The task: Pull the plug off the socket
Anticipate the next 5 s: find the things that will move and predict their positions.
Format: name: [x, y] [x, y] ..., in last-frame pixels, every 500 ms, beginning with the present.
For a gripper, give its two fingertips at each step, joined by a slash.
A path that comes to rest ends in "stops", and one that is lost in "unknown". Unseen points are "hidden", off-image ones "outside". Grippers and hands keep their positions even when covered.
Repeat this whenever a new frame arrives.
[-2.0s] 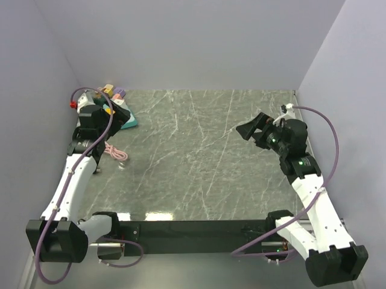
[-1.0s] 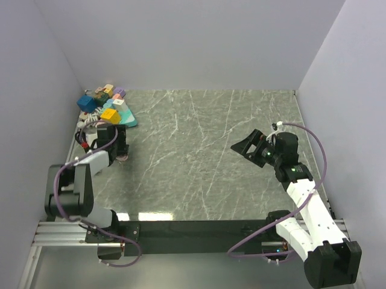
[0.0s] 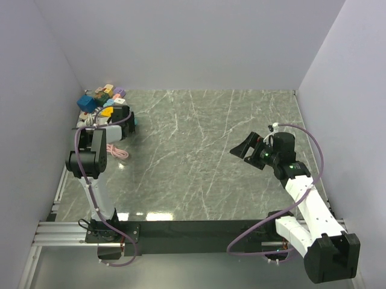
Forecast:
teal triangular socket: [124, 119] [141, 125] [182, 144] [202, 153] [205, 155] [206, 155] [204, 157] [202, 156] [202, 156] [202, 155] [199, 154]
yellow cube plug: [109, 113] [130, 115] [177, 130] [199, 138] [203, 140] [204, 141] [201, 142] [199, 140] [201, 139] [203, 139] [199, 138]
white plug: [120, 104] [144, 110] [192, 132] [215, 144] [218, 147] [219, 148] [217, 149] [214, 150] [217, 149] [222, 146] [239, 131]
robot's left gripper: [133, 125]/[132, 115] [142, 131]/[144, 123] [185, 155]/[189, 151] [197, 163]/[201, 161] [200, 166]/[204, 164] [200, 167]/[205, 164] [190, 161]/[203, 156] [190, 163]/[202, 158] [197, 158]/[202, 155] stops
robot's right gripper: [231, 151]/[244, 158] [231, 150]/[244, 158] [234, 150]/[247, 157] [222, 141]/[239, 145] [213, 147]/[229, 151] [214, 148]/[220, 150] [211, 149]/[218, 150] [208, 149]/[214, 152] [209, 149]/[215, 152] [218, 144]/[224, 148] [243, 126]/[248, 130]

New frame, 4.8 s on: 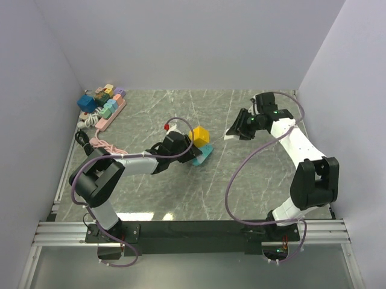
teal triangular socket: [200, 152] [198, 157] [197, 161] [196, 159] [200, 160] [201, 159] [202, 159] [205, 158] [209, 157] [206, 155] [200, 149]
yellow cube plug: [199, 136] [199, 141] [200, 145] [198, 143] [201, 143] [202, 144] [203, 144] [207, 144] [211, 143] [219, 139] [248, 125]
white plug: [232, 134] [255, 124] [278, 113] [280, 106] [277, 104] [277, 104] [277, 104] [277, 104] [277, 104] [277, 104] hidden
robot's left gripper: [195, 155]/[201, 152] [196, 160]/[201, 158] [193, 164]/[198, 162] [192, 162]/[197, 160] [195, 162]/[200, 160] [198, 162]/[203, 160] [198, 162]/[203, 160] [199, 162]/[204, 160] [205, 158]/[210, 157] [203, 159]/[207, 158] [196, 155]/[200, 153]
robot's right gripper: [228, 134]/[233, 137] [265, 116]/[268, 122] [278, 109]/[280, 118] [274, 122]/[279, 138] [230, 136]/[241, 145] [208, 138]/[219, 148] [195, 143]/[204, 151] [199, 143]/[208, 151] [206, 140]/[215, 148] [203, 141]/[213, 149] [242, 121]/[250, 130]

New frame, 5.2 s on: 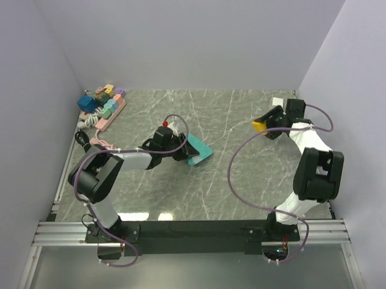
teal triangular socket: [197, 150] [189, 151] [180, 147] [172, 147] [158, 157] [135, 170] [122, 168] [119, 167] stops
yellow cube plug: [261, 126] [273, 122] [277, 122] [277, 121] [277, 121] hidden [277, 121] stops
robot's left gripper: [194, 155]/[198, 153] [186, 157]/[191, 155] [178, 152]/[182, 149] [172, 151]/[176, 148] [158, 163]/[162, 159] [134, 177]/[136, 171] [123, 175]/[123, 169] [123, 170]/[121, 165] [118, 184]/[114, 165] [115, 179]/[116, 163] [93, 126]/[104, 114]
robot's right gripper: [255, 121]/[261, 132] [269, 117]/[272, 128] [270, 120]/[274, 135] [265, 131]/[272, 147] [261, 141]/[268, 156] [241, 137]/[247, 146] [227, 138]/[234, 147] [224, 138]/[231, 147] [222, 138]/[230, 146] [219, 137]/[227, 145] [218, 137]/[226, 146]

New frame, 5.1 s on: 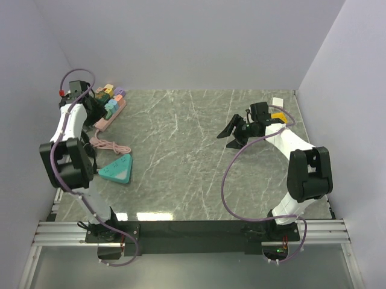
teal triangular socket: [118, 170] [118, 170] [118, 171] [118, 171] [118, 171] [119, 177] stops
pink power strip with cord: [110, 116] [110, 116] [110, 116] [110, 116] [110, 116] [123, 114] [155, 122] [184, 140] stops
salmon plug: [118, 99] [118, 99] [118, 99] [118, 99] [118, 99] [124, 97] [145, 104] [178, 121] [180, 121] [182, 122] hidden
green plug: [106, 114] [106, 114] [106, 114] [106, 114] [106, 114] hidden hidden [184, 137] [184, 140] stops
teal plug: [110, 108] [110, 108] [110, 108] [110, 108] [110, 108] [122, 107] [151, 113] [182, 130] [182, 133] stops
light blue plug: [113, 104] [113, 104] [113, 104] [113, 104] [113, 104] [122, 102] [149, 109] [180, 127] stops
robot's left gripper: [92, 129]/[103, 118] [90, 134]/[102, 126] [97, 142]/[106, 136] [91, 138]/[101, 131] [99, 143]/[104, 140] [132, 140]/[132, 140] [175, 147]/[175, 147] [202, 174]/[209, 172] [184, 156]/[201, 147] [154, 151]/[166, 138] [150, 165]/[162, 152]
robot's right gripper: [217, 137]/[226, 146] [216, 136]/[224, 144] [215, 136]/[223, 145] [215, 137]/[223, 146] [215, 137]/[223, 146] [216, 134]/[224, 143] [222, 133]/[231, 141] [225, 128]/[235, 136] [211, 112]/[224, 117] [182, 121]/[196, 122] [177, 125]/[189, 125]

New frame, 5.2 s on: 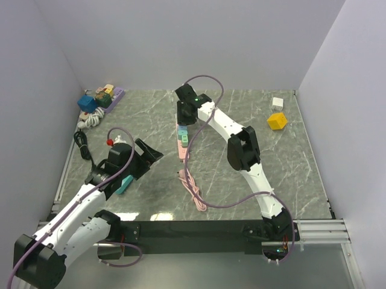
pink power strip with cord: [183, 141] [187, 151] [188, 161] stops
salmon plug: hidden [192, 134] [192, 142] [197, 144] [204, 143] [202, 144] [237, 131] [258, 124] stops
green plug: [184, 141] [192, 151] [196, 162] stops
teal plug: [182, 134] [190, 144] [193, 153] [195, 155] [197, 155] [197, 155] [194, 155] stops
light blue plug: [182, 128] [190, 139] [192, 148] [194, 149] [196, 149] [198, 150] [195, 150] stops
robot's left gripper: [149, 167]/[161, 154] [159, 172]/[173, 162] [179, 165]/[192, 161] [186, 161]/[187, 161] [191, 160]/[193, 159] [188, 160]/[190, 159] stops
robot's right gripper: [180, 124]/[186, 124] [188, 133]/[193, 134] [187, 144]/[192, 146] [193, 144]/[198, 146] [204, 143]/[208, 146] [197, 144]/[201, 146] [252, 121]/[255, 126] [256, 115]/[264, 126] [226, 123]/[239, 132] [197, 163]/[210, 165] [191, 163]/[197, 164]

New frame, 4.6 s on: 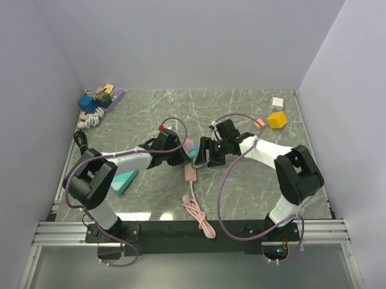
green plug: [198, 162] [197, 162] [206, 154] [225, 144] [244, 134] [257, 127] stops
teal plug: [195, 154] [193, 154] [195, 149] [195, 151] [194, 153] [193, 154] [194, 155] [196, 155] [199, 157] [219, 142] [242, 124]
robot's right gripper: [195, 164]/[207, 165] [191, 163]/[195, 164] [199, 155]/[203, 157] [212, 146]/[216, 148] [250, 122]/[254, 126] [248, 113]/[259, 126] [200, 144]/[214, 150] [187, 154]/[199, 157] [193, 155]/[200, 157] [207, 139]/[214, 142] [236, 122]/[242, 129]

